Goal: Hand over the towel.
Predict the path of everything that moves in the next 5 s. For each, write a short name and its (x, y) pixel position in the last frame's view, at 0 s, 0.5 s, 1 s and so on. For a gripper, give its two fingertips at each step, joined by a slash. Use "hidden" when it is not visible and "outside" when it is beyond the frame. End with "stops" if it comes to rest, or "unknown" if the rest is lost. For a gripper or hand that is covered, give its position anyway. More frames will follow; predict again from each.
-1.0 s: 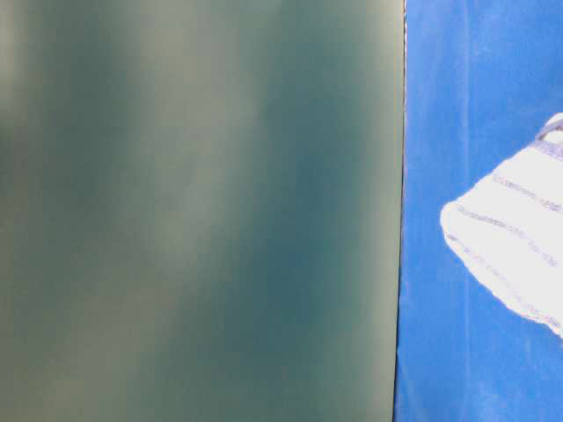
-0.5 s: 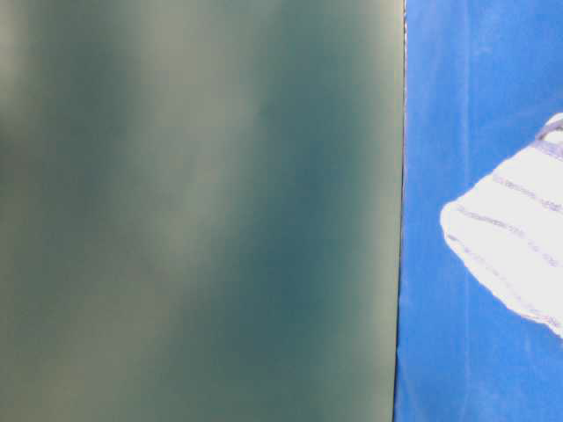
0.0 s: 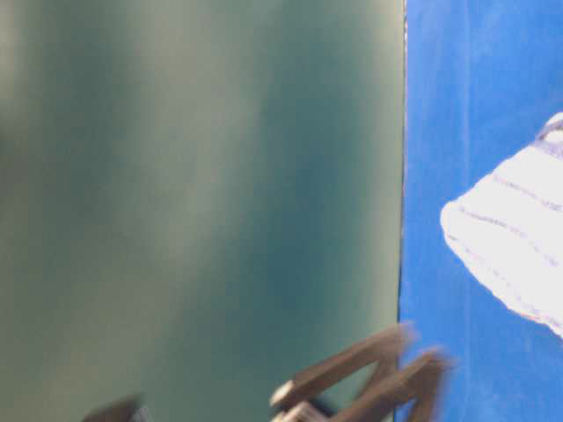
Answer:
white towel with blue stripes: (523, 230) (526, 215) (516, 218) (439, 223) (262, 198) (200, 212) (208, 250) (215, 286) (210, 286) (205, 286) (192, 269)
left gripper: (449, 359)/(412, 329) (561, 297)/(561, 271) (525, 267)/(523, 259) (340, 228)/(331, 226) (144, 227)/(144, 230) (70, 226)/(74, 232) (69, 227)/(73, 232) (68, 229)/(73, 234) (62, 254)/(72, 258) (55, 280)/(71, 282) (51, 294)/(70, 295)
right gripper: outside outside outside outside outside outside outside (192, 281)/(201, 260) (196, 281)/(202, 264) (199, 281)/(203, 268) (190, 258)/(193, 248)

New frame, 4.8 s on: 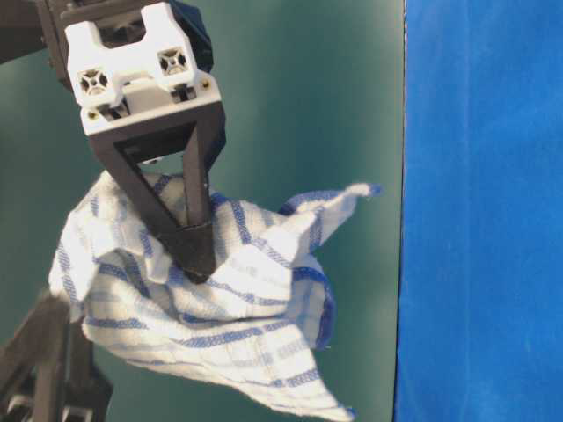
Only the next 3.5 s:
white towel with blue stripes: (202, 286) (181, 249) (276, 261) (449, 294) (516, 301) (511, 296) (514, 288) (515, 286)
left gripper: (51, 294)/(70, 295) outside (28, 419)/(32, 420) (45, 412)/(51, 415) (58, 406)/(66, 409) stops
right gripper: (201, 280)/(204, 270) (177, 231)/(181, 222) (264, 239)/(267, 230) (467, 256)/(468, 251) (561, 251)/(561, 248) (561, 244)/(561, 241) (331, 201)/(329, 207) (155, 145)/(151, 152)

